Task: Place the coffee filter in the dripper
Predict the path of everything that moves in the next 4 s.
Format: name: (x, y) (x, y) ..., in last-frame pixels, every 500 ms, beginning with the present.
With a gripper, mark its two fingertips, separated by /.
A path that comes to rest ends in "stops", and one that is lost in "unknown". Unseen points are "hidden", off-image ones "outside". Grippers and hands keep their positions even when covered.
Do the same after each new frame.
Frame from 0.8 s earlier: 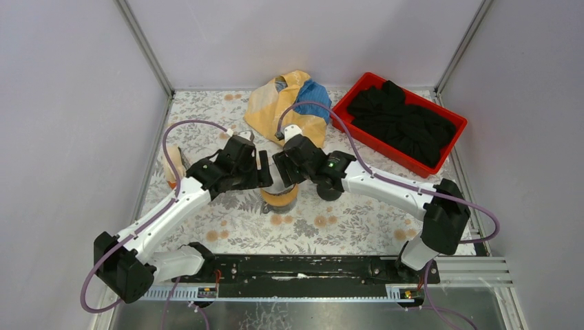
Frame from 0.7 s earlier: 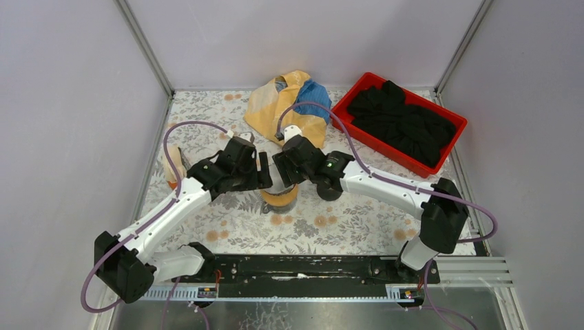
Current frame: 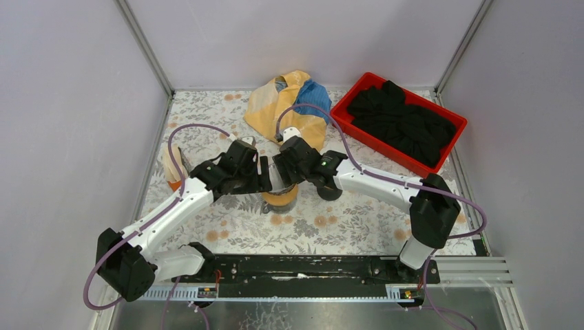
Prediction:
robot's left gripper: (250, 189)/(272, 187) (249, 189)/(271, 187) (249, 188)/(272, 186) (250, 185)/(273, 182) (240, 171)/(265, 166) (212, 161)/(237, 151) (181, 159)/(208, 148) (178, 165)/(204, 155) (178, 166)/(204, 156)
robot's right gripper: (284, 177)/(300, 168) (284, 176)/(299, 168) (280, 173)/(298, 163) (278, 171)/(297, 160) (287, 156)/(312, 143) (344, 126)/(375, 122) (398, 135)/(431, 142) (408, 147)/(441, 155) (407, 148)/(440, 156)

